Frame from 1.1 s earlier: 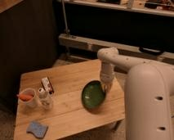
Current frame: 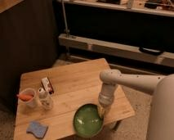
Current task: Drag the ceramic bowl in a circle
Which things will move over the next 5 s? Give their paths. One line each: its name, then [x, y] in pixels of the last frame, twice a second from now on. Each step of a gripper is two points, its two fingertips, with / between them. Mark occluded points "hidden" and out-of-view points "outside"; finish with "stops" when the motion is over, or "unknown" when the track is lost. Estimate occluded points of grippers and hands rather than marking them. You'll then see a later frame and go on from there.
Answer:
green ceramic bowl: [88, 120] [79, 121] [77, 115] [75, 109] [71, 101] [74, 93] [86, 92] [96, 97] [96, 108] [88, 119] [79, 119]
robot's right gripper: [103, 116]/[102, 116] [93, 119]/[92, 119] [89, 113]/[89, 113] [87, 107]/[86, 107] [82, 96]/[81, 96] [84, 88]/[84, 89] [97, 88]/[96, 88] [110, 94]/[109, 94] [109, 106]/[107, 106] [103, 120]/[102, 120] [91, 121]/[90, 121]

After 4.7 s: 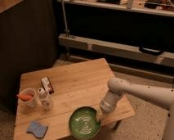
green ceramic bowl: [85, 123] [76, 116] [71, 109] [71, 102] [74, 96] [85, 93] [94, 94] [97, 100] [101, 108] [99, 117] [86, 122]
robot's right gripper: [98, 121]/[97, 121] [88, 119]/[87, 119] [80, 107]/[80, 107] [80, 101]/[79, 101] [85, 92]/[84, 92] [96, 91]/[95, 91] [107, 91]/[106, 91] [112, 97]/[111, 97] [114, 106]/[113, 106] [115, 114]/[114, 114] [102, 119]/[101, 120]

